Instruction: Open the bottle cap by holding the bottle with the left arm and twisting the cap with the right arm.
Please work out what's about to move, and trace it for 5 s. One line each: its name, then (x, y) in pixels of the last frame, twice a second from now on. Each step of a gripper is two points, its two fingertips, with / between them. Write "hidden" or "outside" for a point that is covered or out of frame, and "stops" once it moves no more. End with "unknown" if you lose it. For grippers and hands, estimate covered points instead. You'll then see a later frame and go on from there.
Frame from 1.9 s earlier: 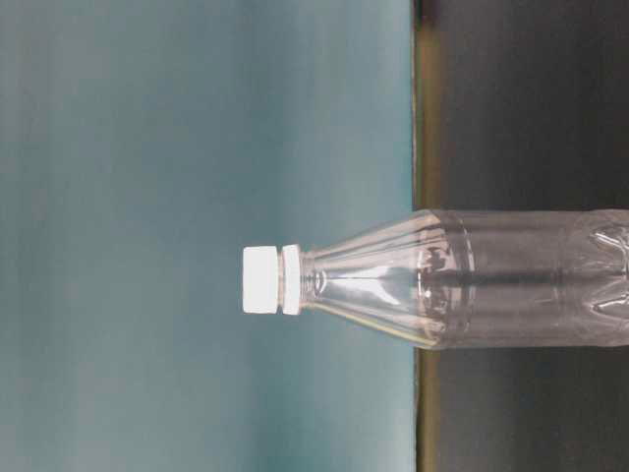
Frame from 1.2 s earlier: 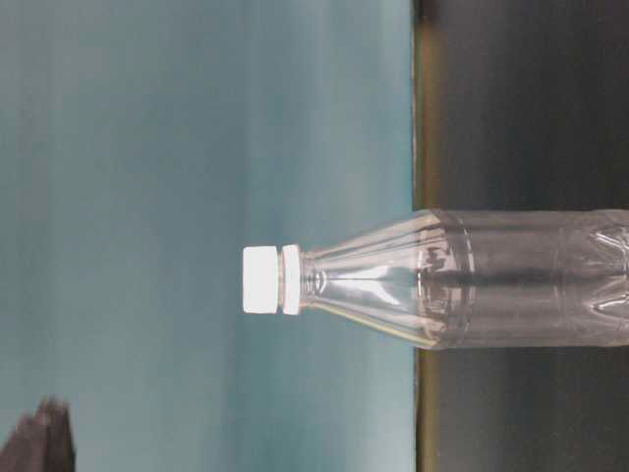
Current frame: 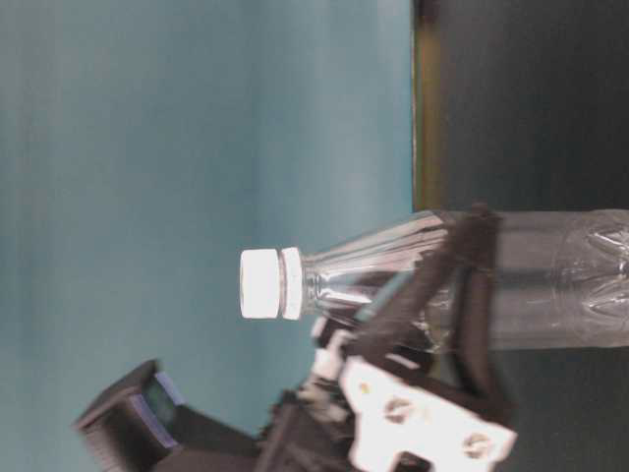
white bottle cap: (259, 283) (260, 285) (260, 294) (260, 296) (260, 296) (260, 290) (260, 285) (259, 278) stops
left gripper: outside outside outside outside (157, 300)/(204, 208) (204, 303)/(233, 226) (250, 307)/(263, 245) (278, 294)/(274, 263) (277, 267)/(267, 293) (279, 261)/(269, 298) (289, 255)/(276, 302)
right gripper: (486, 209)/(454, 233) (627, 234)/(564, 250) (627, 238)/(558, 256) (627, 239)/(559, 259) (627, 239)/(560, 261) (627, 237)/(559, 259) stops

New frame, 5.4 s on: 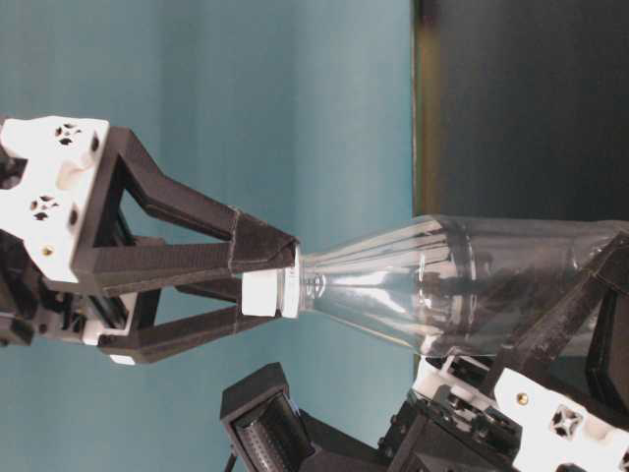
white bottle cap: (259, 281) (260, 286) (260, 293) (260, 294) (260, 292) (259, 286) (258, 288) stops
left gripper: (298, 251)/(281, 305) (197, 264)/(210, 242) (146, 292)/(174, 210) (218, 337)/(237, 244) (263, 323)/(273, 262) (269, 304)/(272, 269) (270, 285)/(266, 292) (281, 273)/(268, 308) (287, 271)/(271, 314) (323, 252)/(298, 314) (249, 217)/(240, 270)

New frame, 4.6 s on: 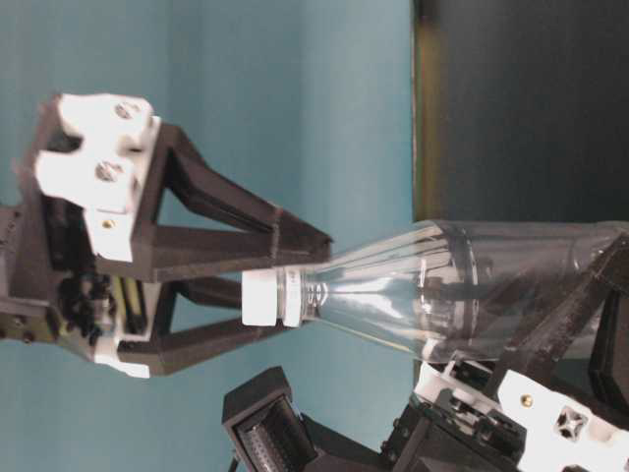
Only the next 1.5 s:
left gripper: (331, 248)/(304, 314) (230, 210)/(225, 260) (118, 152)/(135, 185) (127, 76)/(133, 70)
right gripper: (627, 236)/(560, 259) (627, 236)/(560, 259) (627, 236)/(560, 259) (627, 240)/(578, 258)

